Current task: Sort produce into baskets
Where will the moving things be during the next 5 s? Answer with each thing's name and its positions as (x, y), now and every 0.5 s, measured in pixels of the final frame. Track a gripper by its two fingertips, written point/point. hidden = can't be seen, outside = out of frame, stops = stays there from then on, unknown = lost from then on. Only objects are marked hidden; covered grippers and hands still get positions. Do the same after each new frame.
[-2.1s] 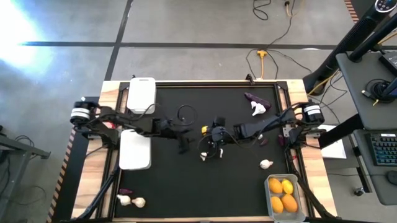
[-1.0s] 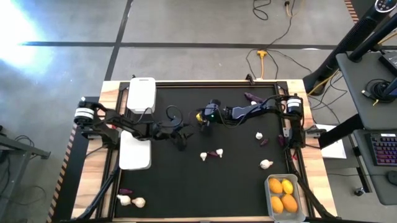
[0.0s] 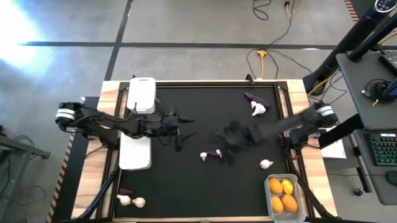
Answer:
small white garlic: (203, 156) (203, 156) (203, 156) (203, 156) (201, 155) (197, 153) stops
left gripper: (198, 133)/(195, 121) (210, 133)/(209, 122) (223, 134)/(222, 123) (223, 136)/(222, 124) (219, 144)/(219, 132) (211, 155)/(213, 145) (210, 155)/(211, 149) (194, 153)/(196, 149) (157, 158)/(159, 154) (137, 154)/(140, 151) (133, 153)/(139, 150)
right gripper: (215, 144)/(216, 134) (246, 170)/(250, 161) (277, 196)/(283, 188) (277, 198)/(285, 190) (268, 192)/(274, 182) (253, 180)/(255, 168) (242, 175)/(243, 162) (237, 156)/(244, 140) (236, 152)/(245, 134) stops

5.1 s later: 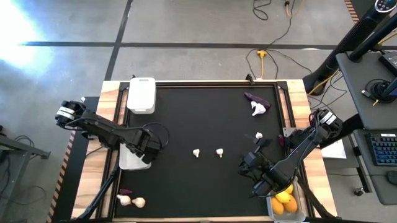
long purple eggplant: (257, 100) (257, 100) (257, 100) (257, 100) (257, 101) (256, 101) (250, 100) (226, 121) (207, 136) hidden (202, 139)
left gripper: (133, 154)/(139, 150) (159, 147)/(164, 137) (187, 142)/(189, 131) (199, 141)/(198, 131) (199, 141)/(198, 131) (197, 142)/(197, 132) (188, 148)/(189, 137) (179, 154)/(181, 142) (176, 155)/(179, 144) (183, 151)/(185, 139) (196, 143)/(197, 133)
right gripper: (236, 152)/(245, 134) (235, 152)/(245, 135) (225, 136)/(230, 121) (237, 113)/(241, 101) (252, 104)/(256, 97) (252, 103)/(255, 98) (246, 102)/(249, 96) (223, 123)/(225, 117) (202, 141)/(203, 134) (204, 144)/(205, 136) (217, 147)/(218, 137)

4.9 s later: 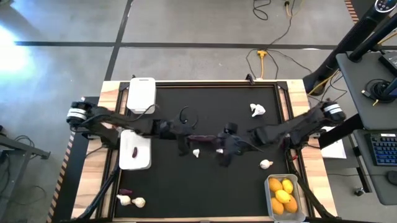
long purple eggplant: (202, 139) (202, 139) (200, 138) (182, 133) hidden hidden hidden (142, 152) stops
left gripper: (195, 144)/(195, 133) (200, 142)/(202, 136) (198, 141)/(200, 134) (172, 140)/(173, 134) (140, 153)/(145, 149) (140, 154)/(145, 150) (139, 155)/(147, 151) (147, 160)/(155, 151) (176, 166)/(178, 154) (193, 163)/(192, 151) (195, 160)/(194, 148)
right gripper: (215, 147)/(216, 137) (225, 147)/(225, 136) (223, 151)/(225, 141) (227, 159)/(228, 148) (229, 167)/(228, 155) (229, 166)/(228, 155) (229, 166)/(228, 155) (225, 165)/(225, 154) (228, 160)/(229, 149) (243, 150)/(243, 139) (261, 146)/(259, 137)

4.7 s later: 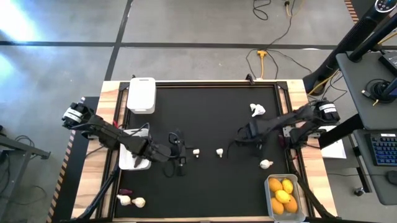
small purple eggplant: hidden hidden hidden hidden (200, 157) (201, 142) (201, 134) stops
left gripper: (195, 160)/(194, 148) (195, 160)/(194, 148) (195, 158)/(194, 147) (190, 154)/(192, 146) (178, 165)/(180, 154) (175, 166)/(177, 155) stops
right gripper: (250, 145)/(250, 134) (264, 146)/(262, 138) (264, 145)/(261, 140) (251, 145)/(249, 140) (209, 157)/(209, 152) (201, 144)/(200, 139) (215, 138)/(214, 132) (237, 140)/(235, 132) (259, 141)/(257, 132) (275, 143)/(275, 134) (279, 143)/(282, 137)

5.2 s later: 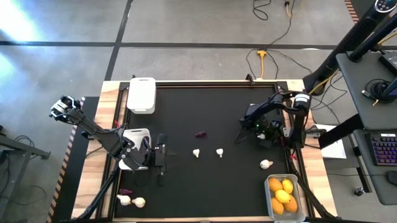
small purple eggplant: (281, 141) hidden hidden (214, 137) (205, 138) stops
small white garlic: (261, 136) hidden hidden (220, 104) stops
left gripper: (175, 165)/(176, 154) (178, 163)/(178, 152) (183, 159)/(182, 147) (188, 154)/(185, 143) (194, 152)/(188, 142) (204, 142)/(199, 131) (202, 139)/(198, 131) (200, 137)/(198, 133) (181, 136)/(179, 132) (142, 144)/(143, 140) (137, 146)/(138, 141)
right gripper: (279, 142)/(282, 138) (262, 134)/(264, 129) (239, 133)/(239, 128) (214, 140)/(213, 135) (207, 142)/(204, 133) (220, 155)/(220, 144) (218, 162)/(216, 151) stops

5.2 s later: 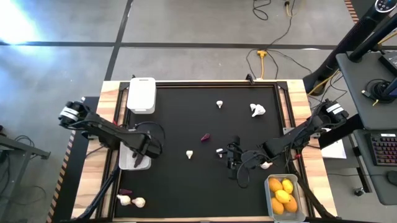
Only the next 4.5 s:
left gripper: (135, 146)/(136, 142) (131, 148)/(135, 140) (163, 158)/(166, 147) (198, 150)/(198, 139) (207, 142)/(204, 134) (195, 142)/(193, 137) (167, 146)/(167, 141) (145, 147)/(147, 142) (138, 147)/(140, 142) (143, 150)/(147, 141)
right gripper: (218, 163)/(216, 152) (218, 163)/(216, 152) (226, 164)/(225, 154) (230, 164)/(230, 153) stops

